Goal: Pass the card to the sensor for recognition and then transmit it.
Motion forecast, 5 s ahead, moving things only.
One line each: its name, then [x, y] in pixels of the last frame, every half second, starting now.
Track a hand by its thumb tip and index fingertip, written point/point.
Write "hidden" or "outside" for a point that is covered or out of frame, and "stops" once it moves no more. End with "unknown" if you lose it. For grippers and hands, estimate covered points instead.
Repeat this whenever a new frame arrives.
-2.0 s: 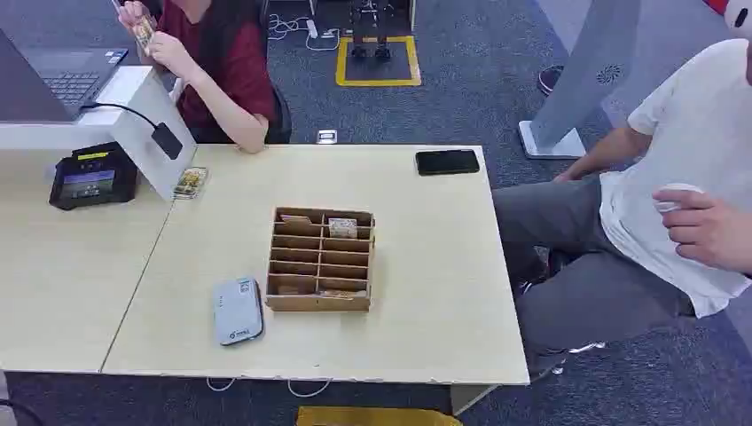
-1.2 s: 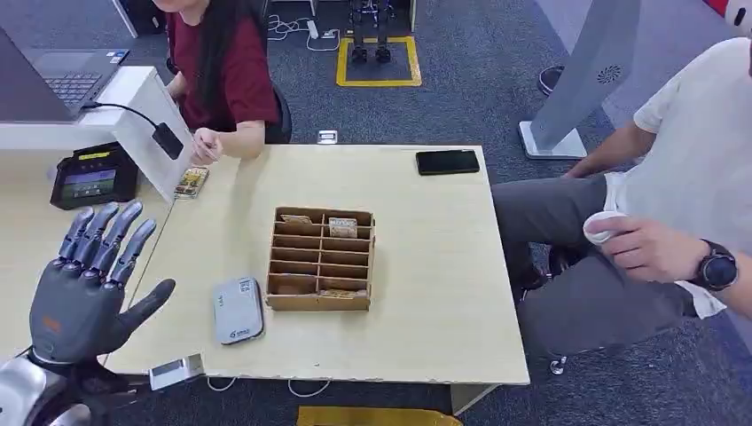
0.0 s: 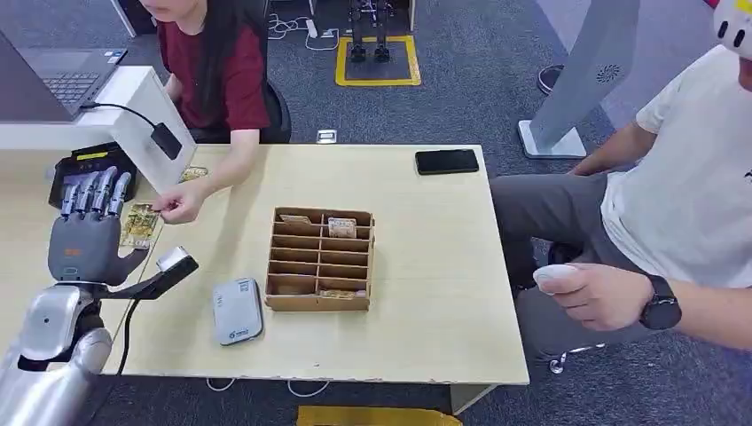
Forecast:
yellow patterned card: [140, 225] [131, 229] [131, 232] [164, 264] [181, 292] [188, 318] [226, 319] [242, 313] [246, 306] [244, 301] [223, 286]
white handheld controller: [564, 284] [577, 287] [591, 275] [596, 269] [584, 261] [559, 253] [552, 246] [545, 252] [542, 257] [540, 273] [541, 281]
robot hand: [143, 248]/[127, 174] [130, 243]/[120, 208] [127, 238]/[123, 226] [159, 270]/[148, 257] [175, 298]/[162, 283] [182, 323]/[168, 305] [222, 324]/[208, 309] [239, 316]/[226, 303] [243, 309]/[231, 295] [241, 303]/[229, 291] [217, 291]/[210, 275]
woman's right-side hand: [156, 206]/[157, 211] [148, 218]/[151, 223] [146, 198]/[147, 204] [155, 76]/[152, 74] [162, 33]/[159, 27] [167, 43]/[166, 37] [172, 48]/[174, 41] stops
woman's left-side hand: outside outside outside outside outside [103, 27]/[86, 7] [105, 29]/[87, 12] [107, 32]/[92, 14] [107, 35]/[96, 37] [107, 35]/[98, 48] [97, 26]/[84, 40]
man's hand with wristwatch: [565, 266]/[541, 285] [574, 270]/[551, 291] [582, 259]/[561, 278] [589, 253]/[570, 272] [579, 247]/[561, 265] [557, 241]/[541, 258] [546, 232]/[532, 247] [539, 239]/[524, 255] [535, 244]/[520, 260] [532, 257]/[517, 274] [533, 264]/[519, 280]

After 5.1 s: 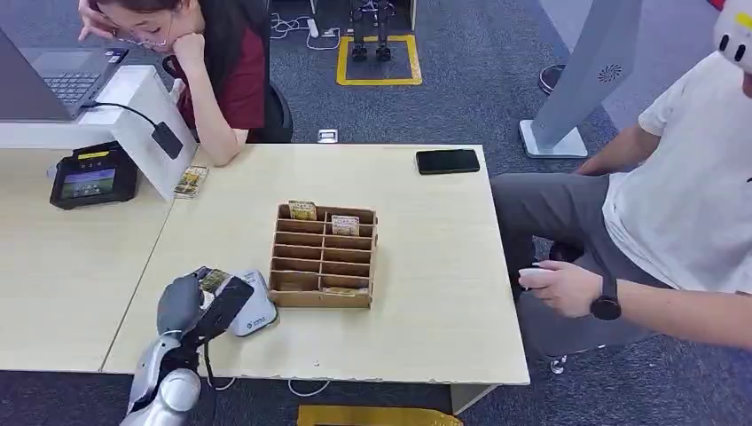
yellow patterned card: [217, 282] [213, 282] [213, 282] [218, 284] [224, 286] [230, 288] [242, 296] [254, 304] [243, 280] [130, 164] [63, 113]
gray card reader: [248, 302] [248, 302] [248, 302] [248, 302] [249, 302] [249, 302] [251, 303] [254, 303] [263, 300] stops
tan card: [345, 291] [345, 291] [345, 291] [345, 291] [345, 291] [345, 291] [348, 290] [350, 289] [360, 282] stops
white handheld controller: [542, 281] [543, 279] [555, 259] [554, 261] [549, 267] [545, 274] [558, 247] [571, 220] [571, 192] [532, 182] [515, 187]
robot hand: [211, 288]/[206, 271] [213, 287]/[203, 271] [214, 286]/[203, 271] [217, 287]/[207, 272] [221, 289]/[211, 274] [226, 291]/[215, 277] [239, 297]/[227, 281] [252, 303]/[239, 286] [240, 281]/[223, 268] [130, 170]/[97, 159] [61, 118]/[29, 105]
woman's right-side hand: [177, 46]/[180, 39] [179, 46]/[181, 39] [180, 45]/[181, 38] [178, 45]/[181, 38] [177, 46]/[181, 39] [175, 47]/[181, 40] [177, 48]/[184, 40] [179, 48]/[186, 40] [183, 45]/[187, 38] [191, 49]/[175, 55] [150, 113]/[136, 127]
woman's left-side hand: [94, 24]/[81, 38] [92, 12]/[69, 12] [112, 29]/[106, 42] outside outside outside outside outside outside outside outside
man's hand with wristwatch: [533, 265]/[519, 280] [536, 262]/[522, 278] [550, 246]/[532, 261] [549, 247]/[532, 263] [544, 254]/[529, 271] [539, 260]/[526, 278] [555, 231]/[534, 246] [570, 201]/[541, 214] [570, 171]/[536, 182] [532, 167]/[503, 173] [517, 174]/[488, 178]

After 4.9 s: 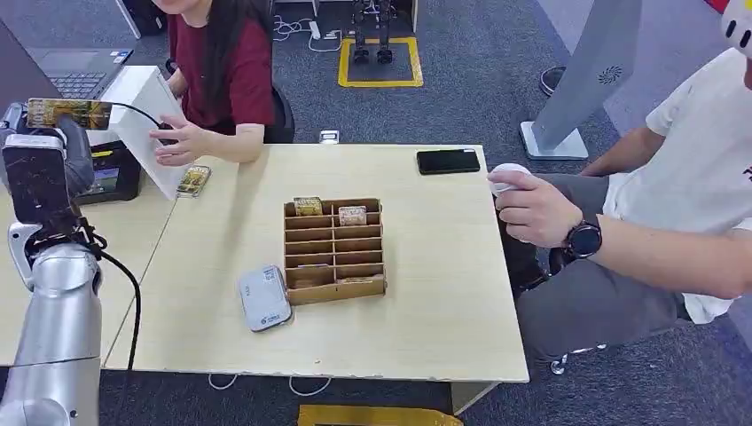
yellow patterned card: [68, 114] [74, 117] [113, 132] [149, 161] [213, 215] [213, 215] [213, 215] [213, 215] [213, 214] [213, 207] [213, 200]
gray card reader: [264, 298] [264, 298] [264, 298] [264, 298] [264, 298] [259, 299] [252, 291] [244, 283] [239, 277] stops
white handheld controller: [515, 186] [516, 191] [529, 201] [571, 208] [646, 178] [659, 193] [636, 203] [613, 214] [594, 221] [591, 217] [588, 212]
robot hand: [66, 119]/[33, 106] [71, 123]/[46, 109] [108, 138]/[91, 115] [127, 154]/[100, 106] [135, 175]/[94, 98] [144, 227]/[131, 134] [205, 278]/[209, 199] [267, 329]/[287, 264] [316, 367]/[347, 313] [317, 352]/[339, 294] [318, 337]/[331, 275]
woman's right-side hand: [163, 119]/[150, 134] [120, 110]/[107, 122] [124, 128]/[115, 140] [162, 154]/[152, 165] [255, 202]/[246, 215] [285, 217]/[291, 231] [262, 220]/[267, 235] [239, 223]/[244, 238] [220, 223]/[224, 239] [215, 211]/[220, 227] [211, 198]/[217, 214]
man's hand with wristwatch: [517, 173]/[489, 177] [517, 178]/[489, 183] [530, 188]/[501, 193] [570, 197]/[541, 201] [647, 166]/[618, 170] [663, 179]/[637, 183] [639, 191]/[614, 195] [615, 203]/[591, 208] [595, 212]/[572, 217] [592, 208]/[569, 212] [589, 204]/[567, 208]

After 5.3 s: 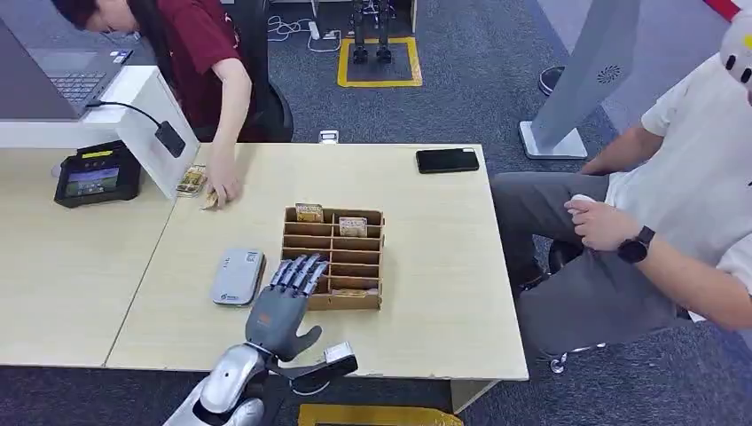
yellow patterned card: [213, 195] [189, 173] [180, 174] [182, 180] [187, 182] stops
tan card: [354, 293] [354, 293] [354, 293] [354, 293] [354, 293] [354, 293] [354, 293] [352, 295] [338, 280] [283, 194] [228, 107]
white handheld controller: [586, 209] [568, 212] [558, 211] [552, 208] [550, 206] [551, 207] [552, 210] [553, 211] [552, 209] [546, 193] [540, 177]
robot hand: [318, 328]/[325, 264] [326, 331]/[334, 264] [333, 330]/[340, 262] [344, 329]/[351, 261] [351, 328]/[359, 261] [352, 324]/[358, 257] [349, 320]/[355, 253] [348, 312]/[353, 267] [337, 286]/[338, 269] [276, 195]/[270, 178] [215, 105]/[202, 87]
woman's right-side hand: [208, 191]/[215, 207] [193, 169]/[191, 185] [184, 172]/[180, 187] [182, 181]/[177, 199] [184, 182]/[177, 199] [185, 181]/[177, 198] [184, 181]/[176, 196] [184, 180]/[175, 193] stops
man's hand with wristwatch: [587, 201]/[565, 205] [570, 204]/[549, 208] [561, 203]/[541, 206] [556, 199]/[536, 204] [554, 197]/[533, 201] [554, 199]/[532, 202] [556, 201]/[536, 205] [557, 203]/[539, 207] [557, 200]/[538, 205] [551, 182]/[529, 190] [545, 165]/[520, 176]

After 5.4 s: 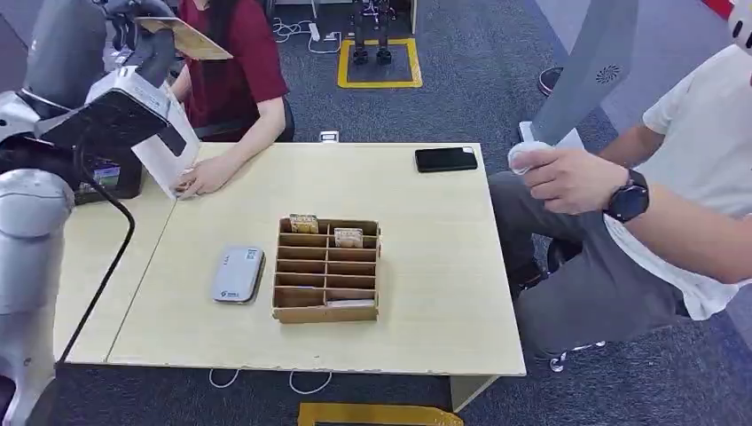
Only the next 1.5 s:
tan card: [184, 38] [146, 56] [183, 113] hidden
white handheld controller: [536, 165] [496, 182] [507, 197] [531, 248]
robot hand: [166, 33]/[148, 14] [141, 52]/[131, 32] [181, 114]/[169, 86] [181, 127]/[156, 69]
woman's right-side hand: [184, 178]/[174, 189] [192, 115]/[185, 128] [201, 119]/[193, 132] [206, 157]/[204, 168]
man's hand with wristwatch: [541, 151]/[512, 164] [500, 168]/[474, 181] [510, 183]/[478, 195] [535, 227]/[501, 247]

